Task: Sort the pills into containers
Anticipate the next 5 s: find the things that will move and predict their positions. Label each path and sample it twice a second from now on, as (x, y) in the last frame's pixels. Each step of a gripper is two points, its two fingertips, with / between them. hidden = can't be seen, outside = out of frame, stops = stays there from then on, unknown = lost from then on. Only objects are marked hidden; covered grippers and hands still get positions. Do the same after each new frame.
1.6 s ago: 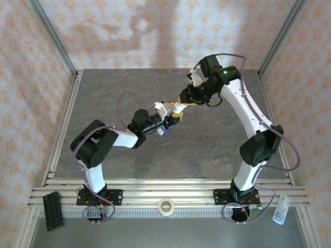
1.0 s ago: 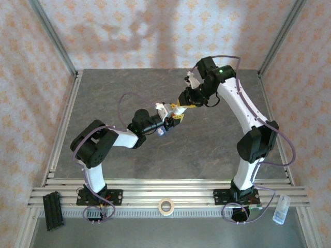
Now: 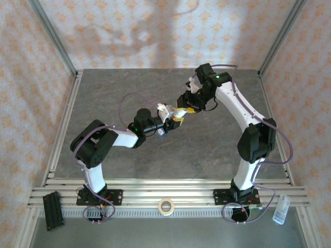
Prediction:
robot's right gripper: (178, 109)/(185, 111) (174, 103)/(186, 107) (180, 92)/(192, 96) (183, 100)/(195, 100) (179, 103)/(189, 103) (181, 103)/(186, 104) (180, 102)/(187, 106) (180, 91)/(193, 95) (180, 101)/(192, 99) (180, 103)/(190, 101) (181, 104)/(187, 104)

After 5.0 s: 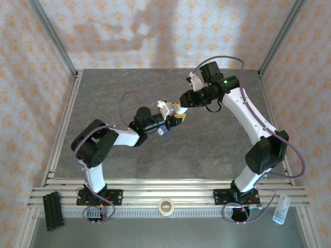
robot's right gripper: (181, 104)/(187, 104) (179, 104)/(185, 106) (177, 96)/(190, 101) (181, 102)/(193, 99) (180, 104)/(191, 102) (181, 103)/(187, 103) (178, 102)/(186, 105) (183, 89)/(196, 93) (180, 100)/(191, 99) (180, 104)/(187, 103) (182, 105)/(188, 107)

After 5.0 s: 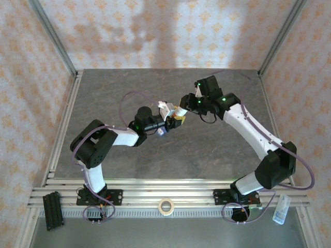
robot's right gripper: (182, 105)/(188, 107) (184, 93)/(198, 98) (183, 97)/(197, 96) (181, 105)/(192, 103) (182, 104)/(187, 104) (180, 102)/(189, 106) (187, 93)/(200, 96) (182, 101)/(194, 101) (180, 104)/(189, 104) (180, 104)/(187, 107) (182, 91)/(196, 96)

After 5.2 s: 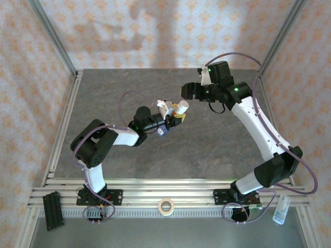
robot's right gripper: (183, 93)/(196, 94) (180, 102)/(191, 101) (181, 103)/(187, 103) (181, 103)/(186, 105) (181, 97)/(190, 102) (182, 98)/(195, 100) (179, 103)/(189, 103) (181, 104)/(187, 105) (181, 104)/(187, 106) (180, 103)/(187, 105) (179, 106)/(186, 108)

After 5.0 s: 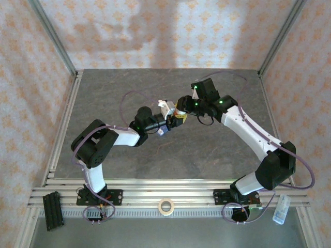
orange pill bottle with white cap: (181, 110) (183, 110) (191, 109) (199, 109) (203, 109) (206, 109) (206, 112) stops
robot's left gripper: (183, 108)/(186, 114) (178, 106)/(187, 121) (167, 114)/(178, 127) (158, 112)/(171, 125) (150, 105)/(166, 115) (143, 106)/(161, 113) (139, 102)/(158, 109) (139, 104)/(157, 110) (135, 102)/(154, 106) (131, 104)/(149, 105) (132, 105)/(149, 107)
robot's right gripper: (179, 106)/(186, 108) (182, 104)/(189, 106) (191, 103)/(198, 106) (198, 104)/(205, 106) (203, 104)/(210, 105) (205, 103)/(212, 105) (203, 109)/(212, 111) (199, 107)/(213, 111) (181, 95)/(191, 97) (169, 111)/(174, 112) (168, 116)/(171, 116)

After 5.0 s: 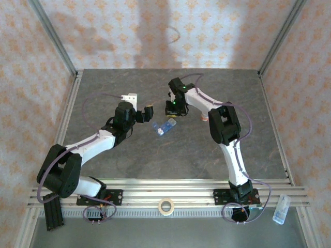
blue pill organizer: (166, 127) (167, 131) (166, 137) (166, 137) (166, 136) (166, 135) (167, 135) (168, 133) (169, 131) (170, 129) (170, 128)
robot's left gripper: (132, 105)/(149, 107) (134, 106)/(151, 107) (135, 106)/(152, 107) (135, 105)/(151, 106) (131, 104)/(148, 104) (131, 104)/(148, 104) (132, 104)/(148, 104) (131, 104)/(148, 104) (132, 104)/(148, 104) (132, 103)/(148, 103) (141, 98)/(156, 98)
robot's right gripper: (168, 115)/(171, 116) (174, 126)/(176, 126) (172, 135)/(180, 134) (168, 131)/(180, 130) (164, 140)/(176, 136) (163, 140)/(175, 136) (165, 133)/(178, 129) (163, 138)/(175, 132) (171, 139)/(183, 133) (176, 131)/(189, 126) (174, 124)/(187, 123)

